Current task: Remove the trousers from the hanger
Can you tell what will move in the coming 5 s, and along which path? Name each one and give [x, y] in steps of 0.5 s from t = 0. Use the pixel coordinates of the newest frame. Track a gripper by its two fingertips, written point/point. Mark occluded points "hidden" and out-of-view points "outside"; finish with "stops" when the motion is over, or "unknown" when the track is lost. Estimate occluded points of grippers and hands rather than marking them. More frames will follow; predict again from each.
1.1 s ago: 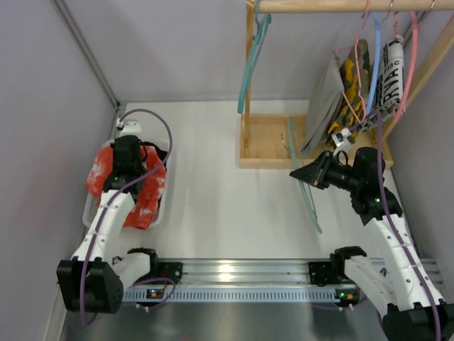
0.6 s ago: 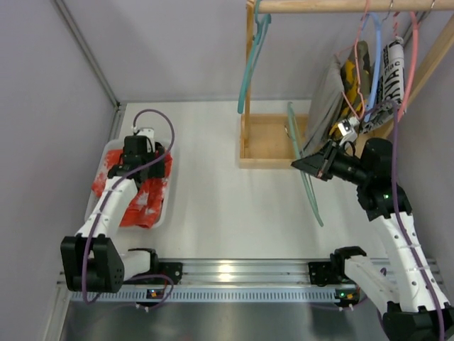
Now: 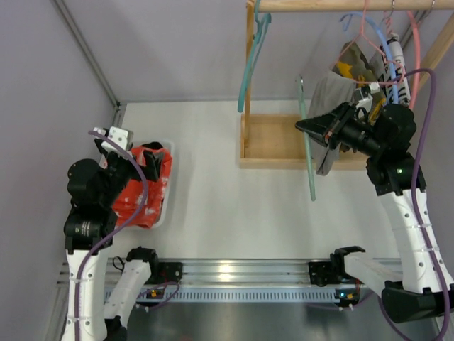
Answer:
light green hanger: [306, 138] [303, 135] [302, 153] [309, 166] [328, 142] [335, 102] [321, 94] [316, 115] [311, 96] [305, 81] [298, 70]
robot's left gripper: [132, 143]/[162, 153] [145, 144]/[172, 160] [146, 143]/[173, 159] [147, 143]/[173, 158] [148, 143]/[175, 158] [149, 143]/[175, 157] [148, 146]/[174, 160] [150, 145]/[175, 158] [148, 148]/[174, 161] stops
robot's right gripper: [297, 123]/[297, 124] [298, 92]/[298, 92] [293, 139]/[293, 140] [302, 159]/[303, 159] [311, 160]/[311, 161] [320, 111]/[320, 111] [318, 102]/[318, 102] [302, 129]/[302, 129] [302, 83]/[302, 83] [291, 65]/[291, 65] [287, 49]/[287, 50]

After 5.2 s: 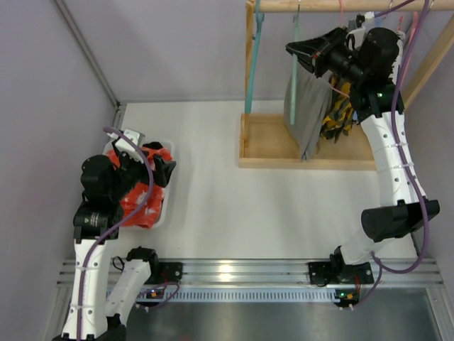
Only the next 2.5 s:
light green hanger: [294, 65] [287, 65] [287, 65] [286, 65] stops
robot's left gripper: [148, 152]/[174, 163] [148, 154]/[174, 164] [147, 152]/[173, 162] [148, 138]/[174, 147] [181, 132]/[203, 145] [195, 145]/[216, 161]
robot's right gripper: [287, 46]/[287, 46] [281, 41]/[282, 49] [287, 39]/[293, 60] [296, 63]/[309, 76] [308, 129]/[330, 121] [306, 185]/[329, 172]

